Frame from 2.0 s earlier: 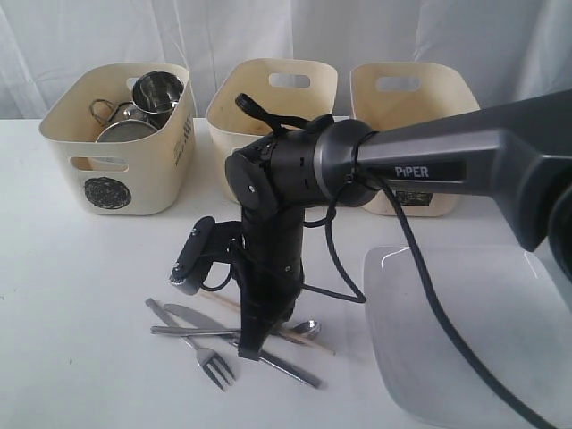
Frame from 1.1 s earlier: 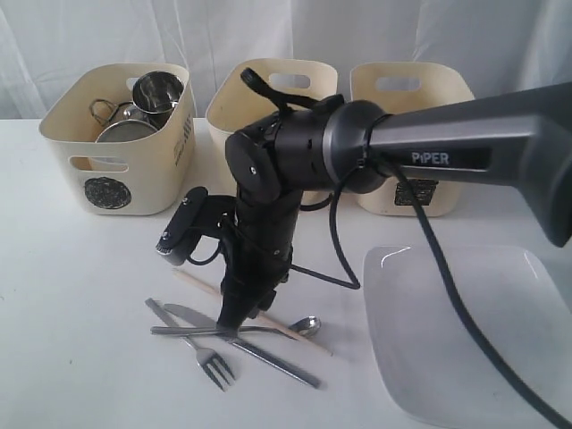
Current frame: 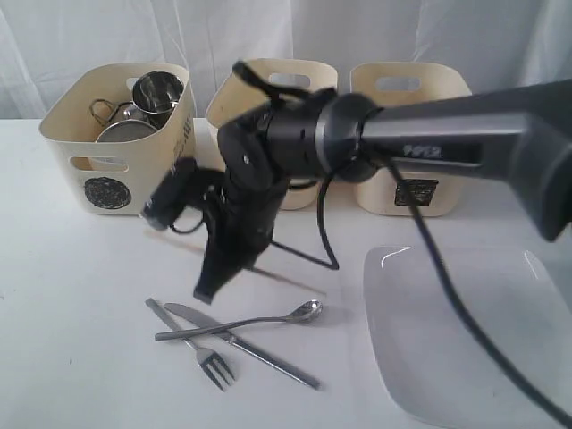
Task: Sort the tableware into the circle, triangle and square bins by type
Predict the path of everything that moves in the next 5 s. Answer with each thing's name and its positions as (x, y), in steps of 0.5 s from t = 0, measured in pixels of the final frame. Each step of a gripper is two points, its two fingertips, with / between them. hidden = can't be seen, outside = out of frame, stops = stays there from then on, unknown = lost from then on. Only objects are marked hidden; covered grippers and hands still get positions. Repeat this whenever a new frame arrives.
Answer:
wooden chopstick: (235, 263) (219, 54) (270, 120) hidden hidden hidden hidden hidden hidden hidden hidden
long metal spoon: (242, 323) (242, 323) (242, 323) (242, 323) (242, 323) (242, 323) (240, 314) (229, 272) (208, 93) hidden hidden
robot's right gripper: (228, 262)/(231, 257) (198, 12)/(204, 10) (258, 72)/(269, 68) (278, 91)/(299, 84) (264, 288)/(267, 272) (258, 332)/(256, 301) (255, 324)/(254, 309) (240, 273)/(240, 269) (221, 104)/(224, 101) (270, 19)/(274, 17) (270, 74)/(292, 65)

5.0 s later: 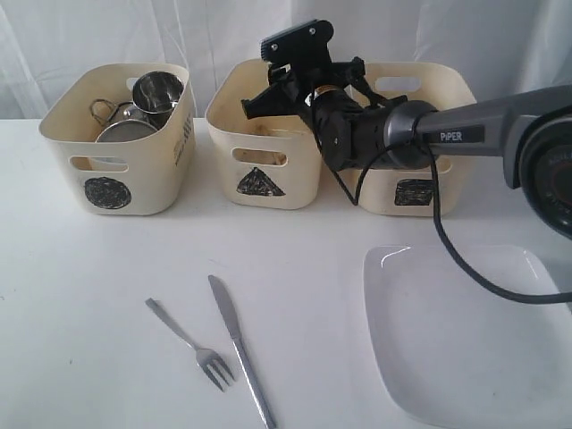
metal fork: (193, 346) (193, 346) (193, 346) (192, 346) (182, 346) (170, 271) hidden (262, 49) (266, 131) (267, 156) (267, 156)
robot's right gripper: (270, 74)/(292, 65) (258, 63)/(272, 59) (179, 291)/(180, 290) (193, 385)/(215, 351) (199, 381)/(214, 360) (172, 308)/(189, 287) (237, 141)/(256, 129) (243, 56)/(261, 51) (262, 94)/(287, 88) (358, 71)/(379, 67) (432, 206)/(443, 205)

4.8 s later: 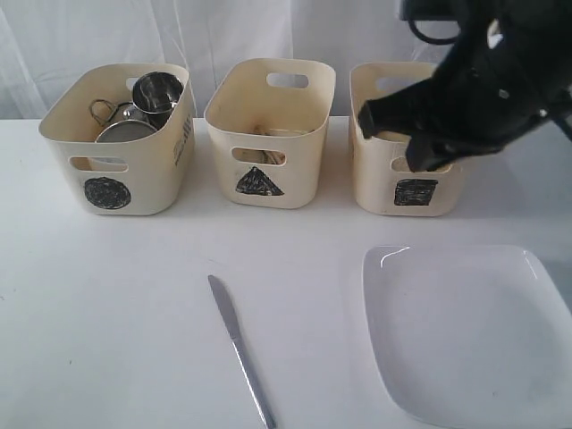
metal table knife: (240, 349) (240, 349) (240, 349) (240, 349) (240, 349) (240, 349) (239, 353) (238, 358) (236, 348) (209, 256) (242, 101)
robot's right gripper: (414, 164)/(425, 163) (398, 292)/(408, 294) (338, 346)/(338, 346) (300, 381)/(300, 381) (266, 377)/(266, 377) (209, 355)/(245, 330) (231, 383)/(262, 356) (245, 379)/(253, 370) (245, 360)/(254, 351) (209, 286)/(219, 278) (235, 104)/(245, 103)

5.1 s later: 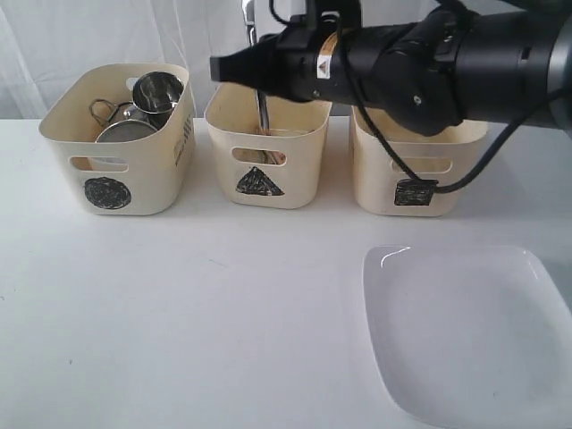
metal table knife: (256, 59) (274, 58) (264, 134) (267, 146) stops
robot's right gripper: (250, 61)/(260, 61) (272, 60)/(280, 60) (272, 60)/(294, 59) (394, 67)/(394, 67) (541, 360)/(542, 360) (482, 375)/(511, 370) (503, 326)/(559, 347) outside (550, 384)/outside (551, 388)/outside (553, 378)/outside

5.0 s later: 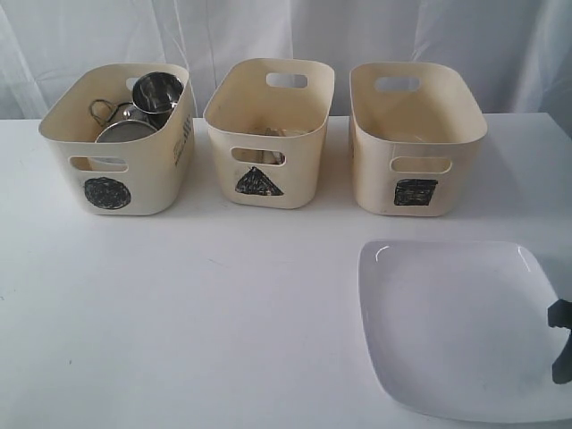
white square plate: (470, 329) (446, 318) (385, 329) (349, 282) (387, 180) (441, 67) (472, 14) (463, 53) (446, 79) (428, 114) (428, 114)
robot's right gripper: (554, 378)/outside (529, 379)/(551, 391) (481, 364)/(483, 366) (456, 327)/(458, 329) (445, 184)/(445, 187) (523, 24)/(524, 28) (562, 43)/(564, 46) (524, 61)/(527, 62) (517, 82)/(520, 83) (474, 77)/(506, 89) outside

